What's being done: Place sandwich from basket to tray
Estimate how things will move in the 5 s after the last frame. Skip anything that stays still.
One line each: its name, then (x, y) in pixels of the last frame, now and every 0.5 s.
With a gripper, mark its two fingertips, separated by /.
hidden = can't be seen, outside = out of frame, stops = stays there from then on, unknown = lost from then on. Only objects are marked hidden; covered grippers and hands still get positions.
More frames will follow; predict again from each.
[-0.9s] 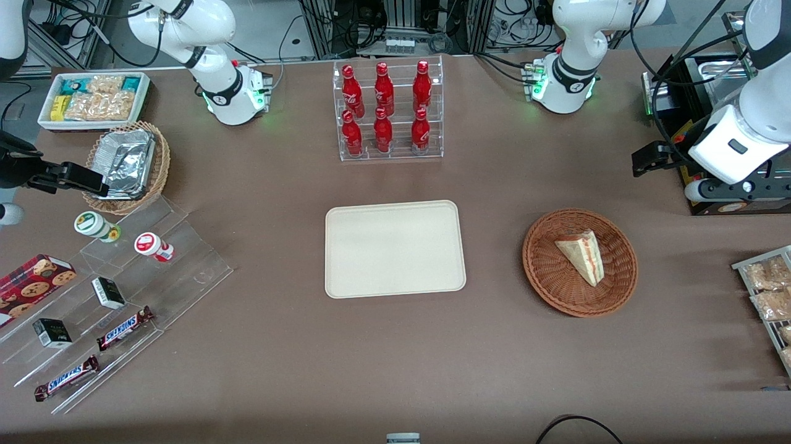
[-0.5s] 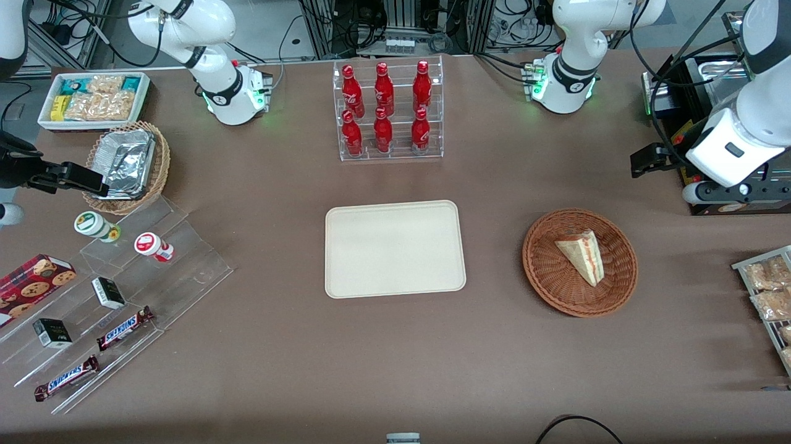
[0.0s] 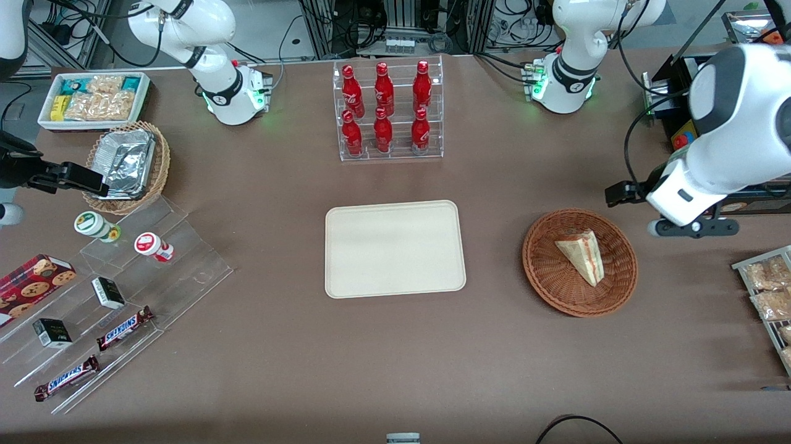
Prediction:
triangular sandwich: (582, 255) (582, 255) (582, 255) (582, 255) (582, 255) (582, 255) (582, 255) (583, 254) (570, 254) (521, 253) (455, 250)
gripper: (610, 204)/(654, 203) (592, 223)/(632, 223) (582, 230)/(619, 229) (582, 236)/(615, 227) (577, 247)/(604, 230) (572, 249)/(599, 233) (570, 252)/(592, 238) (576, 247)/(585, 242) (577, 241)/(583, 239) (519, 236)/(525, 236) (454, 231)/(460, 231)

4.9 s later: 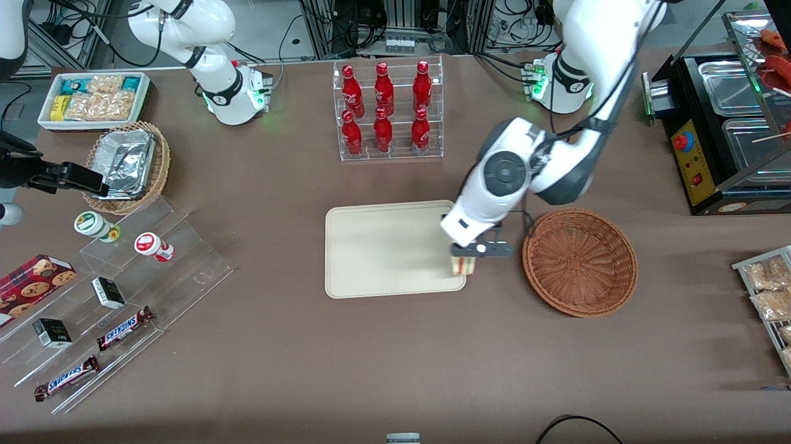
triangular sandwich: (462, 250) (415, 247) (394, 248) stops
gripper: (463, 232)/(469, 232) (412, 229)/(418, 229) (389, 231)/(395, 231) (389, 234)/(395, 234) (388, 236)/(395, 235) (377, 241)/(406, 237) (377, 234)/(412, 229) (416, 242)/(456, 238) (477, 244)/(518, 242) (543, 227)/(586, 228) (600, 196)/(646, 200)

